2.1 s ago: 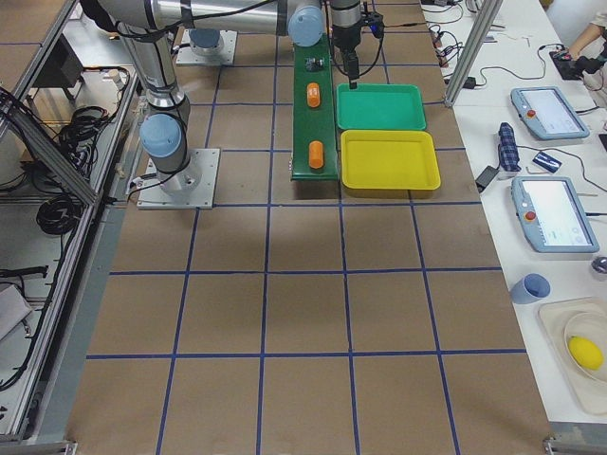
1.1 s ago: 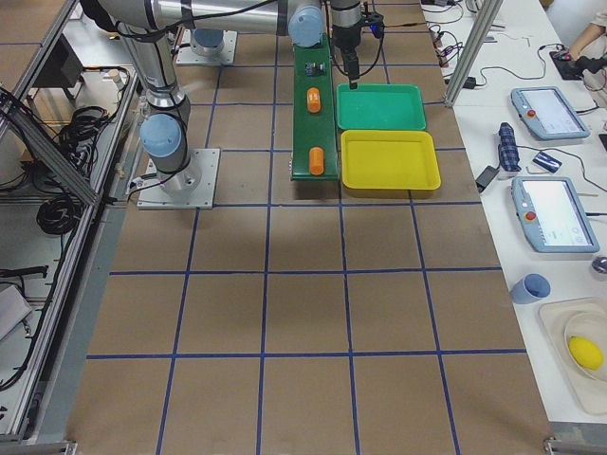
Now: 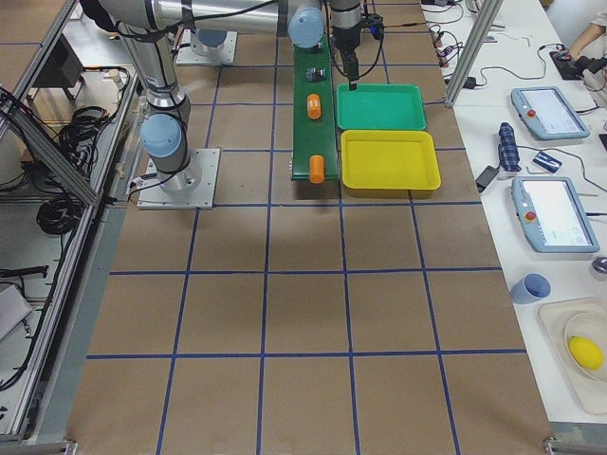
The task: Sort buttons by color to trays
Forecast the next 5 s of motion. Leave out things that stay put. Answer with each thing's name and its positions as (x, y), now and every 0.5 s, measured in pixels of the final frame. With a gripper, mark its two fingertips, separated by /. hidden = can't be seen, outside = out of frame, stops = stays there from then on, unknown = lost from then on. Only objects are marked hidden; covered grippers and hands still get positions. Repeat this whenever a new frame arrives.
plain orange cylinder: (317, 169) (318, 193) (319, 216) stops
orange cylinder with white print: (314, 106) (314, 109) (314, 112) (314, 116) (314, 119) (314, 122) (314, 126) (314, 129) (314, 133) (314, 136) (315, 140)
green push button: (316, 75) (316, 77) (316, 80) (316, 83) (316, 86) (316, 88) (316, 91) (316, 95) (317, 98) (317, 101) (317, 104)
green push button: (312, 47) (312, 50) (312, 52) (312, 55) (313, 57) (313, 60) (313, 62) (313, 65) (313, 67) (313, 70) (314, 73)
robot's left gripper: (330, 21)/(336, 30) (331, 25)/(336, 32) (333, 20)/(335, 25) (327, 12)/(328, 16) (321, 22)/(320, 26) (316, 30)/(315, 34) (317, 25)/(314, 34) (327, 7)/(324, 17) outside/(335, 7) (348, 4)/(343, 15) (352, 15)/(347, 25)

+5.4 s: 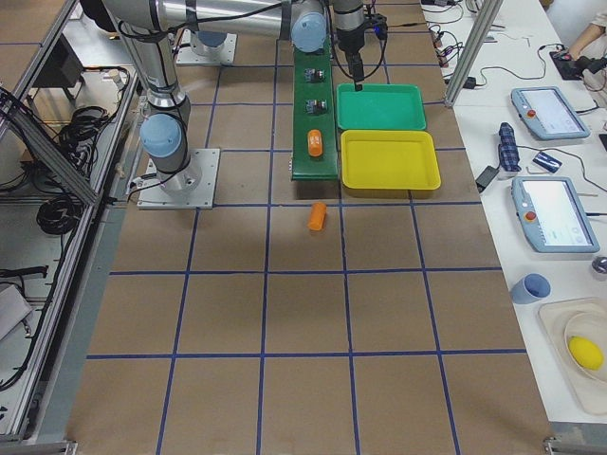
orange cylinder with white print: (315, 142) (315, 146) (315, 150) (315, 153) (315, 158) (316, 162) (316, 166) (321, 184) (327, 198) (331, 200) (336, 203)
green push button: (317, 106) (317, 110) (317, 113) (317, 116) (317, 120) (317, 123) (318, 127) (318, 130) (318, 134) (318, 137) (319, 141)
green push button: (314, 75) (314, 77) (314, 80) (314, 83) (314, 86) (314, 90) (314, 93) (314, 96) (314, 99) (315, 102) (315, 106)
yellow push button: (314, 49) (314, 52) (314, 54) (315, 56) (315, 59) (315, 61) (315, 64) (315, 67) (315, 69) hidden hidden
robot's left gripper: (352, 21)/(347, 28) (352, 22)/(349, 25) (345, 9)/(343, 12) (325, 22)/(324, 25) (312, 27)/(311, 30) (311, 21)/(310, 29) (314, 2)/(313, 12) outside stops
robot's right gripper: (353, 74)/(359, 90) (353, 74)/(359, 90) (353, 74)/(359, 90) (353, 74)/(359, 90) (353, 74)/(359, 90) (353, 74)/(359, 90) (353, 74)/(359, 90) (353, 74)/(359, 90) (353, 73)/(358, 89) (346, 83)/(351, 98) (329, 110)/(335, 125)

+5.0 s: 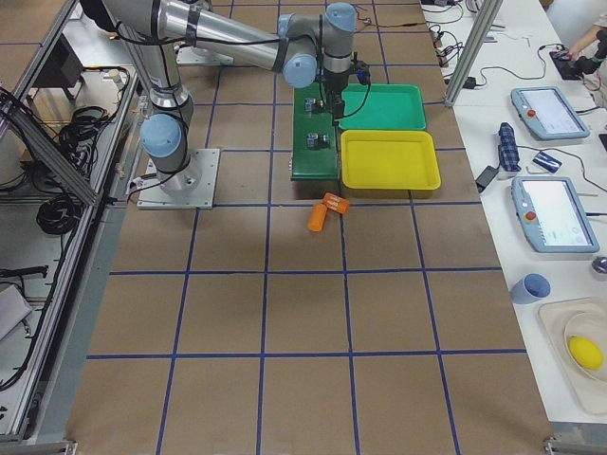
green push button: (319, 140) (319, 144) (319, 147) (319, 151) (317, 155) (327, 142) (345, 118) (361, 100) (375, 91) (383, 98) (390, 107)
green push button: (315, 105) (315, 107) hidden hidden hidden hidden (316, 124) (316, 126) (316, 130) (316, 133) (316, 137)
robot's right gripper: (330, 107)/(336, 123) (320, 125)/(324, 140) (316, 128)/(319, 141) (319, 138)/(322, 151) (322, 155)/(324, 165) (325, 149)/(326, 157) (348, 119)/(351, 127) (367, 92)/(370, 100) (380, 89)/(383, 96) (387, 88)/(392, 98) (375, 84)/(381, 101)

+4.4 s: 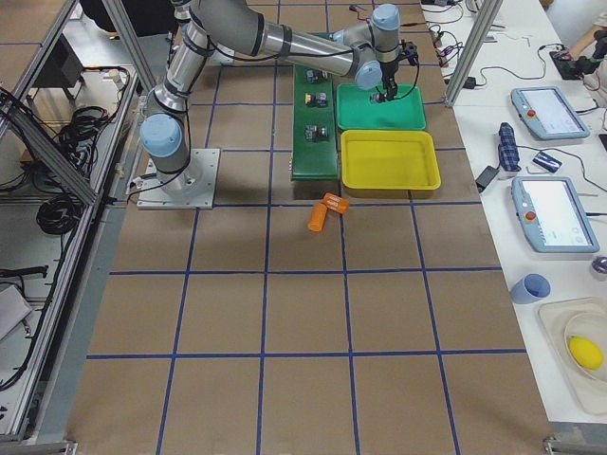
green push button: (382, 97) (389, 105) (395, 114) (398, 118) stops
green push button: (316, 133) (316, 137) (317, 140) (317, 144) (317, 147) (317, 151) (319, 153) (336, 129) (354, 103) (363, 97) (368, 98)
yellow push button: (316, 100) (316, 103) (316, 106) (316, 109) (317, 112) (317, 116) (317, 119) (317, 123) (317, 126) (317, 130) (318, 133)
yellow push button: (318, 75) hidden hidden hidden hidden hidden hidden hidden (319, 100) (319, 103) (319, 106)
robot's right gripper: (386, 90)/(390, 98) (378, 84)/(385, 101) (360, 94)/(365, 110) (337, 115)/(340, 132) (322, 130)/(324, 147) (314, 140)/(315, 154) (316, 150)/(316, 156) (336, 134)/(336, 141) (354, 103)/(355, 109) (364, 85)/(364, 91) (367, 93)/(367, 98)

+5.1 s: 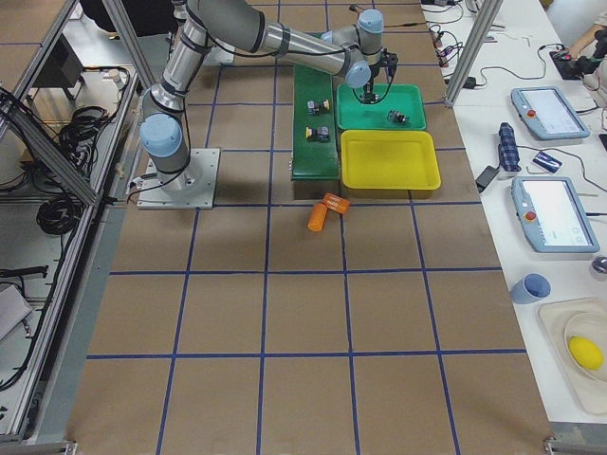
yellow push button: (318, 134) (318, 138) (318, 141) (318, 145) (318, 149) (319, 152) (336, 150) (354, 147) (367, 147) (370, 154) (373, 162)
yellow push button: (319, 106) (319, 110) (319, 113) (319, 117) (319, 121) (319, 124) (319, 127) (319, 131) (320, 134) (320, 137) (320, 141)
robot's right gripper: (367, 95)/(367, 101) (372, 91)/(373, 102) (372, 81)/(375, 97) (351, 106)/(354, 122) (324, 131)/(326, 148) (319, 139)/(320, 155) (322, 152)/(323, 160) (347, 144)/(348, 152) (370, 144)/(371, 152) (373, 138)/(376, 153) (356, 122)/(359, 142)

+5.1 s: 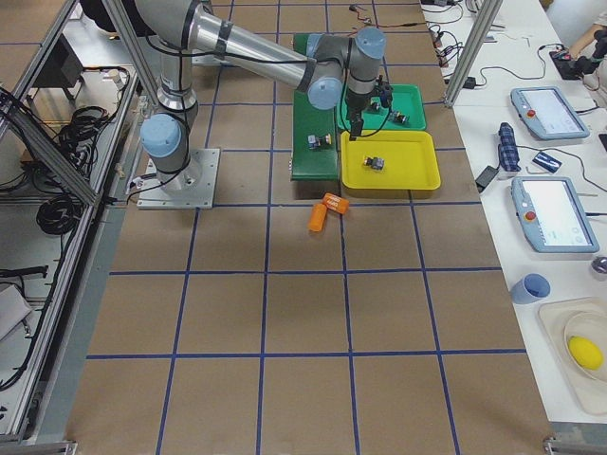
yellow push button: (320, 141) (320, 145) (320, 148) (325, 148) (331, 146) (352, 138) (377, 130) (377, 141) stops
robot's right gripper: (350, 120)/(353, 139) (321, 124)/(323, 143) (316, 136)/(318, 152) (320, 151)/(322, 162) (327, 149)/(328, 157) (353, 138)/(354, 146) (381, 125)/(383, 133) (381, 128)/(383, 139) (379, 108)/(383, 125) (365, 84)/(368, 102) (349, 64)/(351, 83)

